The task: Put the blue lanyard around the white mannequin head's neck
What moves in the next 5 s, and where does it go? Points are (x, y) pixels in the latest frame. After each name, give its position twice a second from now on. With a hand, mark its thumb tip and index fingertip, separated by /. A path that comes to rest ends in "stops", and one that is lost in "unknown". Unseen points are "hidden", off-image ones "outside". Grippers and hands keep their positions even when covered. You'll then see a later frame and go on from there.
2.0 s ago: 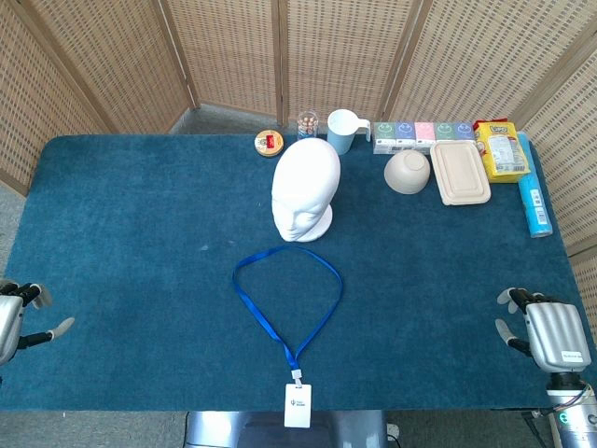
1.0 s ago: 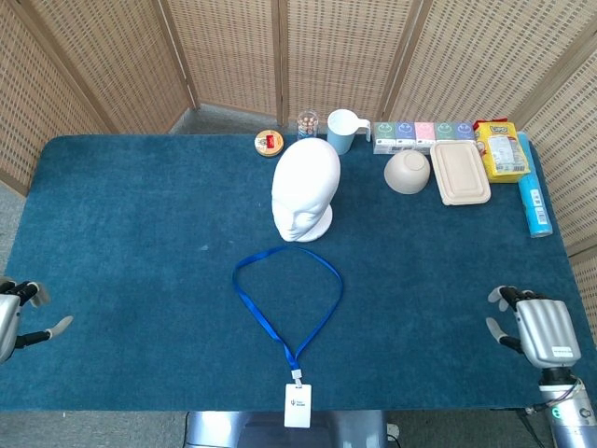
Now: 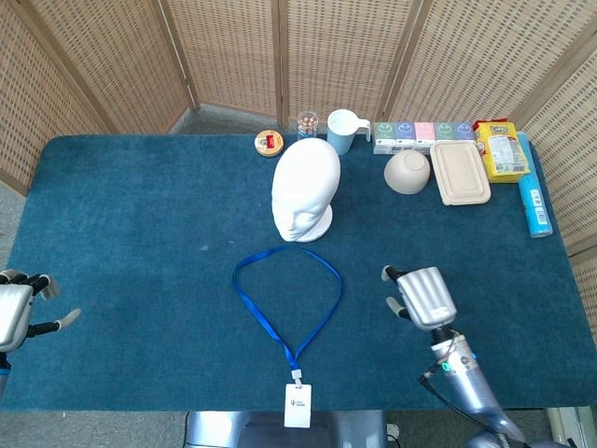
left robot hand: (79, 311)/(57, 294) (79, 307)/(58, 289) (82, 301)/(61, 285) (86, 300)/(64, 283) stops
right robot hand: (388, 299)/(384, 278) (359, 295)/(355, 275) (354, 289)/(351, 271) (346, 288)/(343, 269) (338, 285)/(335, 266) (335, 284)/(332, 266) (340, 283)/(338, 266) (345, 279)/(344, 265) (347, 275)/(346, 265) stops

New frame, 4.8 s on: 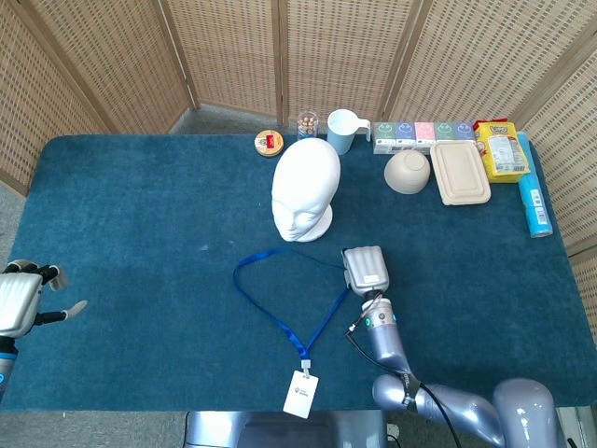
left robot hand: (86, 302)/(65, 286) (91, 301)/(71, 283) (127, 287)/(111, 267) (165, 273)/(153, 252) (193, 271)/(180, 254) (219, 271)/(206, 258) (233, 273)/(220, 261) (240, 271)/(228, 262) stops
right robot hand: (346, 272)/(345, 265) (347, 273)/(346, 266) (344, 276)/(343, 270) (341, 278)/(340, 273) (342, 279)/(341, 274) (344, 280)/(343, 275) (346, 281)/(345, 276) (347, 281)/(346, 276) (349, 281)/(348, 277) stops

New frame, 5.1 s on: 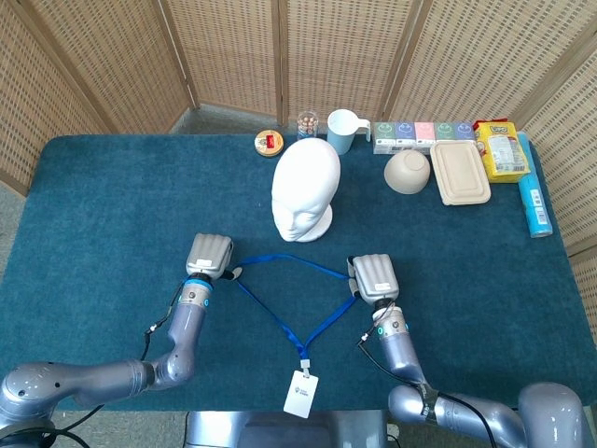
blue lanyard with white badge: (297, 330) (297, 330) (298, 330) (298, 329) (299, 329) (300, 329) (300, 329) (300, 328) (299, 326) (293, 319) (289, 302)
left robot hand: (241, 268)/(228, 262) (242, 268)/(228, 260) (242, 263)/(229, 259) (242, 262)/(231, 257) (243, 263)/(231, 256) (243, 264)/(232, 257) (243, 262)/(233, 258) (241, 260)/(233, 257) (241, 256)/(234, 254) (237, 248)/(230, 246) (237, 237)/(229, 235)
right robot hand: (351, 279)/(352, 275) (351, 279)/(352, 275) (352, 279)/(353, 275) (353, 280)/(354, 276) (354, 281)/(355, 277) (355, 281)/(356, 277) (356, 280)/(357, 276) (356, 278)/(357, 275) (353, 278)/(354, 275) (341, 276)/(341, 273) (336, 263)/(337, 260)

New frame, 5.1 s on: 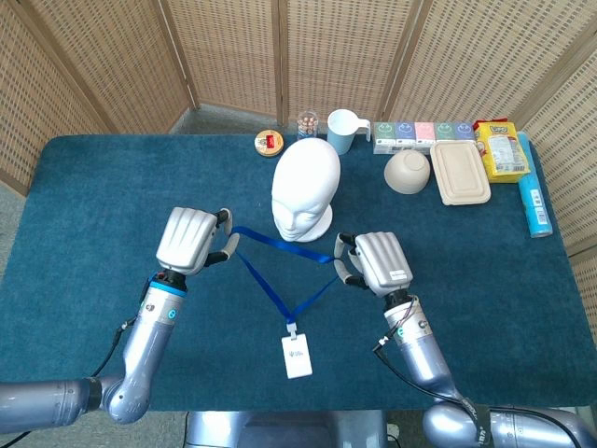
blue lanyard with white badge: (288, 298) (288, 262) (292, 237) (292, 202) (295, 191) (299, 188) (302, 188) (302, 188) (311, 195) (312, 214) (310, 224)
left robot hand: (237, 234)/(229, 232) (235, 215)/(226, 213) (236, 191)/(227, 190) (236, 163)/(227, 162) (233, 149)/(224, 148) (230, 144)/(221, 144) (232, 147)/(223, 146) (235, 150)/(227, 149) (239, 155)/(230, 151) (242, 159)/(229, 150) (221, 172)/(208, 158)
right robot hand: (336, 260)/(337, 257) (341, 237)/(343, 232) (349, 204)/(350, 199) (348, 171)/(350, 166) (358, 153)/(360, 149) (370, 144)/(372, 140) (371, 140)/(372, 135) (366, 137)/(368, 132) (362, 132)/(367, 129) (357, 125)/(369, 124) (367, 121)/(381, 119)

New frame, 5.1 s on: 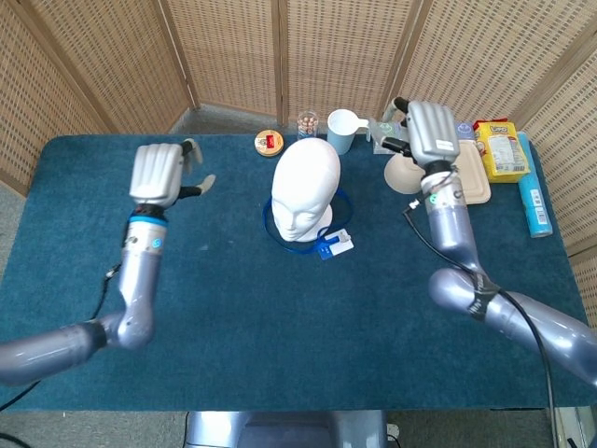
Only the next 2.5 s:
left robot hand: (214, 176)/(201, 161) (156, 223)/(143, 202) (101, 259)/(85, 237) (67, 291)/(49, 269) (47, 324)/(28, 303) (47, 345)/(28, 324)
right robot hand: (371, 120)/(384, 119) (411, 159)/(422, 156) (454, 198)/(465, 196) (486, 236)/(496, 237) (510, 277)/(520, 280) (515, 305)/(527, 308)

